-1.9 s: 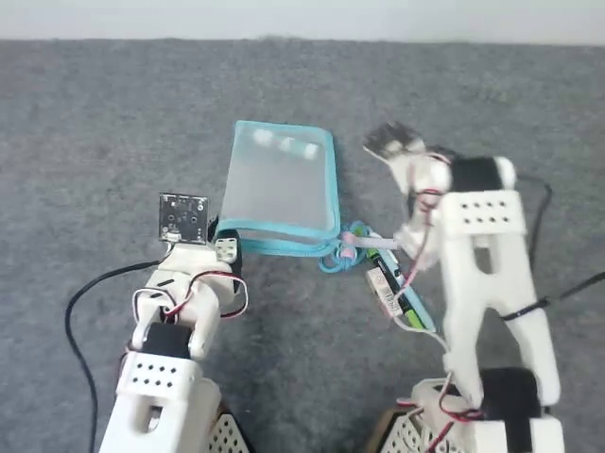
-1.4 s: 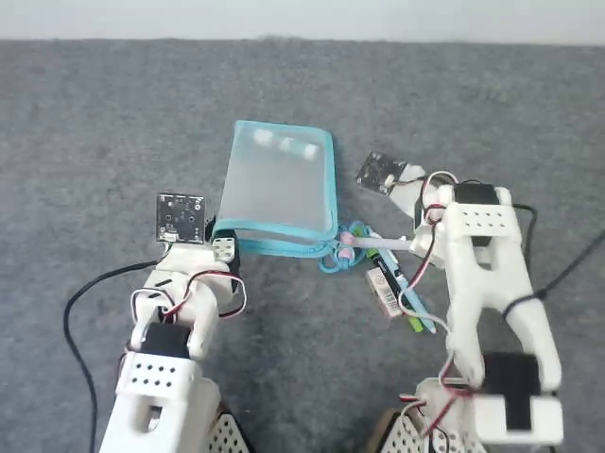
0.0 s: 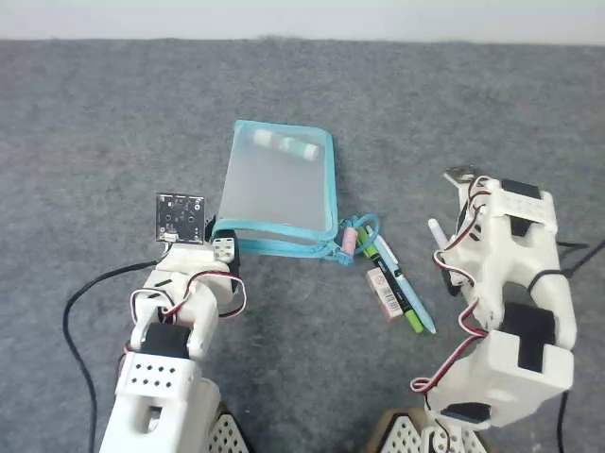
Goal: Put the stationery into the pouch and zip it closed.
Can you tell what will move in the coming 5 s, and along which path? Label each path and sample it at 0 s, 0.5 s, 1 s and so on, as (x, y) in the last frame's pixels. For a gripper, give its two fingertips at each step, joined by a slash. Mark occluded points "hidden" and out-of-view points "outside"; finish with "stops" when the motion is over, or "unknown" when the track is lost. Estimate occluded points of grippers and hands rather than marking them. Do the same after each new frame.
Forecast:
green and white glue stick: (285, 144) (285, 144) (285, 144) (285, 144) (285, 144) (285, 144) (270, 139) stops
white pen: (456, 266) (453, 263) (450, 260) (426, 255) (370, 249) (315, 243) (290, 231) (283, 190) (282, 179) stops
right gripper: (450, 276)/(463, 269) (451, 276)/(464, 269) (451, 277)/(464, 270) (430, 274)/(441, 266) (374, 265)/(385, 256) (318, 257)/(328, 246) (297, 245)/(306, 237) (311, 242)/(330, 227) (375, 284)/(397, 270) (391, 293)/(415, 281) (395, 287)/(418, 277)

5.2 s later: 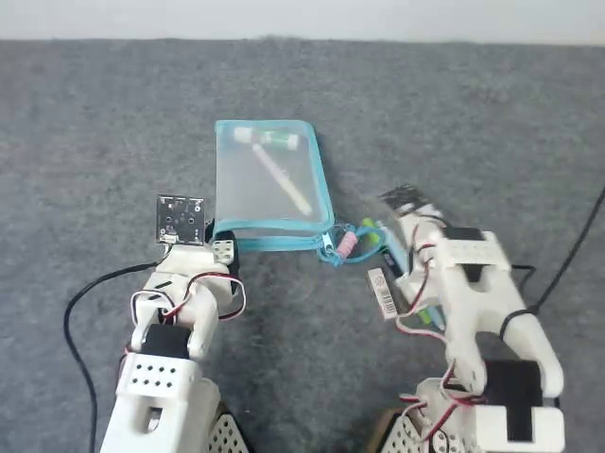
light blue pen: (410, 275) (415, 246) (419, 218) (444, 183) (423, 191) (414, 224) (412, 237) (415, 237) (419, 237) (422, 237) (386, 248)
green and black marker: (397, 271) (400, 243) (403, 215) (433, 178) (405, 187) (400, 220) (397, 234) stops
right gripper: (397, 284)/(419, 275) (406, 267)/(426, 258) (414, 250)/(434, 241) (433, 214)/(452, 209) (408, 226)/(431, 218) (404, 247)/(424, 238) (404, 254)/(424, 245) (409, 252)/(427, 244) (416, 248)/(429, 243) (419, 247)/(432, 242) (390, 264)/(401, 256)

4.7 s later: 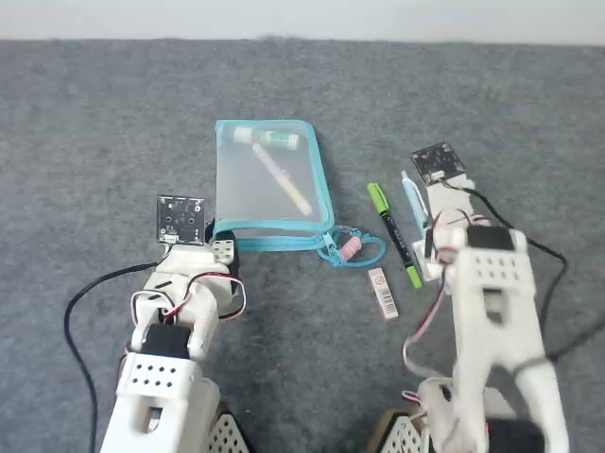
blue mesh zipper pouch: (271, 186) (271, 186) (271, 186) (271, 186) (265, 181) (262, 182) (264, 186) (273, 189) (272, 191) (261, 199) (261, 195)
green and white glue stick: (266, 138) (266, 138) (266, 138) (266, 138) (256, 135) (246, 135) (248, 136) (259, 137) (265, 140) (272, 150) (266, 145)
white pen: (282, 179) (282, 179) (282, 179) (282, 179) (274, 172) (262, 168) (261, 166) (271, 167) (273, 171) (270, 179) (267, 175)
light blue pen: (426, 231) (366, 257) (313, 280) (314, 257) (300, 225) (278, 217) (259, 219) (275, 215) (275, 209) (263, 193) (259, 185)
left gripper: (214, 220)/(224, 232) (214, 220)/(224, 232) (214, 220)/(224, 232) (214, 220)/(224, 232) (213, 219)/(224, 230) (214, 220)/(225, 230) (210, 221)/(221, 232) (219, 223)/(228, 235) (210, 218)/(218, 230) (190, 220)/(200, 231) (195, 222)/(206, 233)
right gripper: (424, 245)/(437, 240) (372, 273)/(383, 264) (326, 297)/(334, 286) (314, 267)/(324, 256) (292, 228)/(303, 219) (276, 215)/(295, 202) (333, 217)/(356, 206) (375, 243)/(400, 233) (383, 253)/(408, 243) (382, 254)/(408, 244) (381, 258)/(407, 247)

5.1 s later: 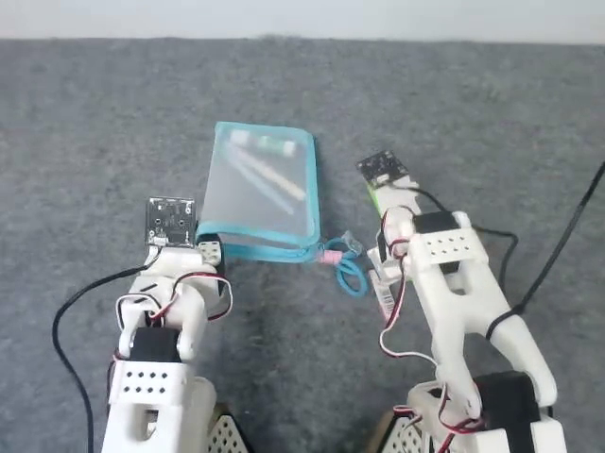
blue mesh zipper pouch: (262, 193) (262, 193) (262, 193) (262, 192) (262, 191) (263, 188) (265, 183) (267, 177) (262, 183) (255, 190) (256, 193)
green and white glue stick: (263, 143) (263, 143) (263, 143) (263, 143) (263, 143) (259, 141) (253, 138) (247, 135) (252, 138) (259, 141) (263, 142)
white pen: (267, 173) (267, 173) (267, 172) (267, 171) (267, 171) (265, 169) (262, 165) (260, 162) (260, 165) (261, 170) (263, 171)
green and black marker: (394, 235) (394, 237) (395, 241) (371, 257) (332, 281) hidden hidden hidden hidden (246, 195) (248, 194)
left gripper: (199, 222)/(210, 234) (199, 222)/(210, 234) (199, 222)/(210, 234) (199, 221)/(210, 233) (199, 220)/(210, 232) (208, 220)/(217, 232) (221, 222)/(230, 233) (235, 223)/(242, 235) (219, 224)/(228, 235) (196, 224)/(206, 236) (191, 223)/(202, 236)
right gripper: (381, 259)/(406, 248) (390, 261)/(410, 253) (394, 259)/(408, 254) (378, 275)/(388, 268) (349, 302)/(357, 292) (325, 292)/(333, 282) (303, 258)/(314, 248) (282, 224)/(294, 214) (311, 246)/(327, 235) (352, 282)/(372, 270) (370, 292)/(390, 281)

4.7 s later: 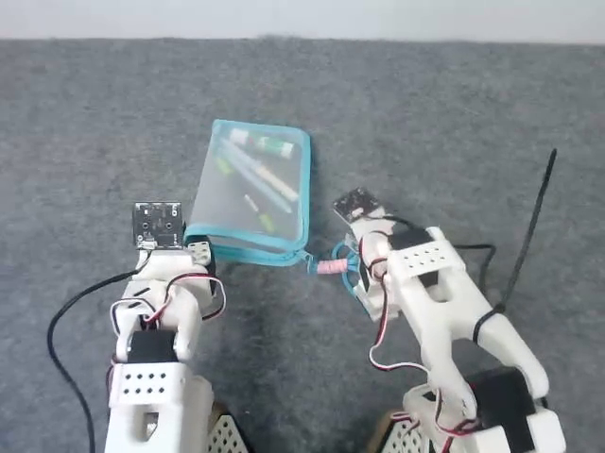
blue mesh zipper pouch: (252, 193) (258, 193) (263, 192) (271, 189) (280, 186) (285, 184) stops
green and white glue stick: (262, 143) (263, 142) (265, 142) (267, 141) (270, 140) (271, 140) (270, 139) (270, 139) (269, 139) (269, 139) (280, 146)
white pen: (262, 172) (264, 170) (267, 169) hidden hidden hidden hidden (279, 163) (279, 163) (279, 163) (284, 172)
light blue pen: (256, 181) (259, 180) (263, 179) hidden hidden hidden hidden (281, 174) (281, 174) (281, 174) (283, 181)
green and black marker: (246, 195) (250, 193) (254, 192) hidden hidden hidden hidden (283, 182) (283, 182) (283, 182) (283, 188)
eraser with barcode sleeve: hidden hidden hidden hidden hidden (296, 239) (289, 219) (281, 198) stops
left gripper: (186, 224)/(198, 236) (194, 223)/(205, 236) (201, 223)/(212, 236) (221, 226)/(230, 238) (241, 229)/(247, 240) (253, 230)/(259, 242) stops
right gripper: (369, 296)/(390, 284) (372, 289)/(390, 278) (374, 281)/(389, 273) (341, 269)/(356, 259) (308, 256)/(322, 245) (294, 254)/(308, 242) (308, 269)/(324, 254) (322, 283)/(341, 267) (326, 273)/(344, 257) (327, 257)/(345, 243) (329, 254)/(338, 246)

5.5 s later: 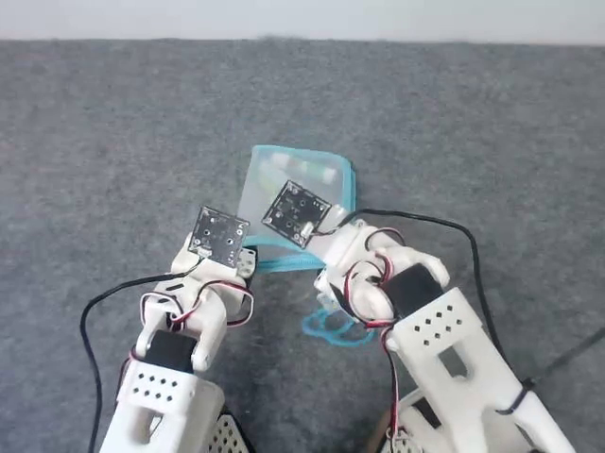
blue mesh zipper pouch: (295, 208) (277, 209) (269, 210) (270, 208) (285, 206) (281, 206) (269, 208) (271, 206) (277, 202) (290, 198) (294, 211)
green and white glue stick: (303, 167) (288, 164) (282, 163) (283, 163) (295, 160) (293, 160) (285, 162) (287, 162) (291, 161) (304, 156) (313, 167)
white pen: (298, 193) (282, 186) (275, 184) (277, 184) (289, 181) (287, 181) (279, 183) (280, 183) (285, 182) (297, 177) (303, 187)
light blue pen: (294, 199) (278, 194) (271, 192) (273, 191) (286, 189) (284, 189) (275, 190) (277, 190) (282, 189) (294, 184) (300, 194)
green and black marker: (292, 206) (277, 200) (271, 198) (273, 198) (286, 196) (283, 196) (275, 199) (276, 198) (280, 196) hidden (298, 202)
eraser with barcode sleeve: hidden (257, 199) (257, 199) (258, 198) (271, 194) (266, 193) (256, 193) (258, 193) (265, 194) hidden (278, 193)
left gripper: (243, 234)/(251, 246) (216, 231)/(226, 243) (205, 229)/(216, 242) (207, 229)/(219, 242) (227, 232)/(237, 245) (220, 226)/(231, 243) (204, 216)/(217, 240) (205, 219)/(218, 239) (212, 226)/(223, 239) (227, 230)/(237, 243) (230, 232)/(238, 245)
right gripper: (328, 279)/(337, 271) (328, 283)/(337, 275) (322, 279)/(331, 271) (319, 273)/(327, 264) (335, 270)/(344, 263) (328, 283)/(337, 275) (311, 300)/(320, 292) (314, 286)/(323, 278) (321, 264)/(330, 256) (329, 257)/(337, 248) (297, 284)/(304, 275)

